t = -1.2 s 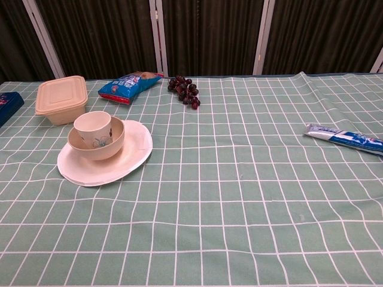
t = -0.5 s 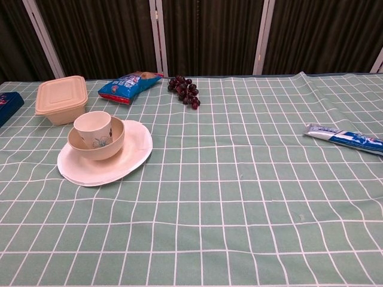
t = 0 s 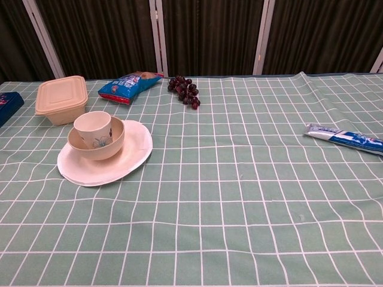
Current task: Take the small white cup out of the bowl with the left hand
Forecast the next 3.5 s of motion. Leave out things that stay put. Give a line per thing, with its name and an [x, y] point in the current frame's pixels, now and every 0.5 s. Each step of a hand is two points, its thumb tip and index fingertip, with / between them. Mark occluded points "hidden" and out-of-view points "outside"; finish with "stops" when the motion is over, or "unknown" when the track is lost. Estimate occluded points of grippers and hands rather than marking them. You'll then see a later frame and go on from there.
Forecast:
white floral cup: [95, 132] [95, 132] [95, 132] [95, 132] [87, 130] [64, 120] [56, 186] [59, 213]
left robot hand: outside [46, 131]/[50, 112] [71, 138]/[74, 125] [79, 136]/[81, 127] [72, 129]/[73, 125] [39, 118]/[41, 114] [28, 185]/[31, 184] [29, 213]/[35, 215]

